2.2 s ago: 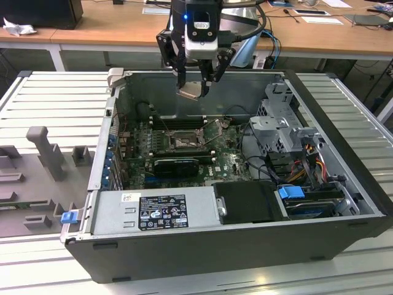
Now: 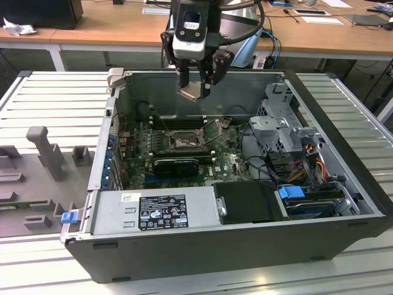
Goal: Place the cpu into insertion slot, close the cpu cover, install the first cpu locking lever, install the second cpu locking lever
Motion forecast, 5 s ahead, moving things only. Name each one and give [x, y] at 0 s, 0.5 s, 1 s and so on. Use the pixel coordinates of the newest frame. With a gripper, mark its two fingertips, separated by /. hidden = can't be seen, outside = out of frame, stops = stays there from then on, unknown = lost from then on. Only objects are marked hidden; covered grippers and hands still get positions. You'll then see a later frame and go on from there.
square silver CPU: [193, 91] [193, 91] [193, 92] [194, 92] [194, 93] [194, 94] [195, 95] [195, 96] [195, 97] [196, 98] [196, 101]
gripper: [203, 97]/[186, 88] [203, 98]/[187, 88] [203, 98]/[187, 88] [203, 99]/[188, 89] [203, 100]/[189, 89] [203, 101]/[191, 90] [202, 103]/[192, 91] [202, 104]/[193, 91] [201, 105]/[194, 92] [201, 106]/[194, 93] [201, 108]/[194, 95]

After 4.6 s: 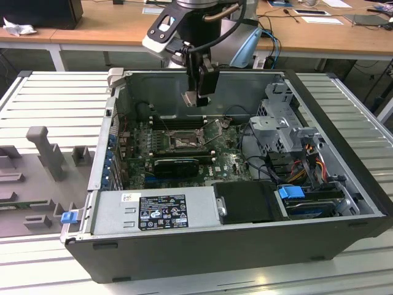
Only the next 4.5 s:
square silver CPU: [196, 98] [196, 101] [196, 102] [196, 104] [195, 105] [195, 107] [195, 109] [195, 111] stops
gripper: [201, 107]/[194, 94] [201, 108]/[194, 95] [201, 110]/[194, 97] [201, 111]/[194, 98] [200, 112]/[194, 99] [200, 114]/[195, 100] [199, 118]/[195, 105] [198, 119]/[194, 106] stops

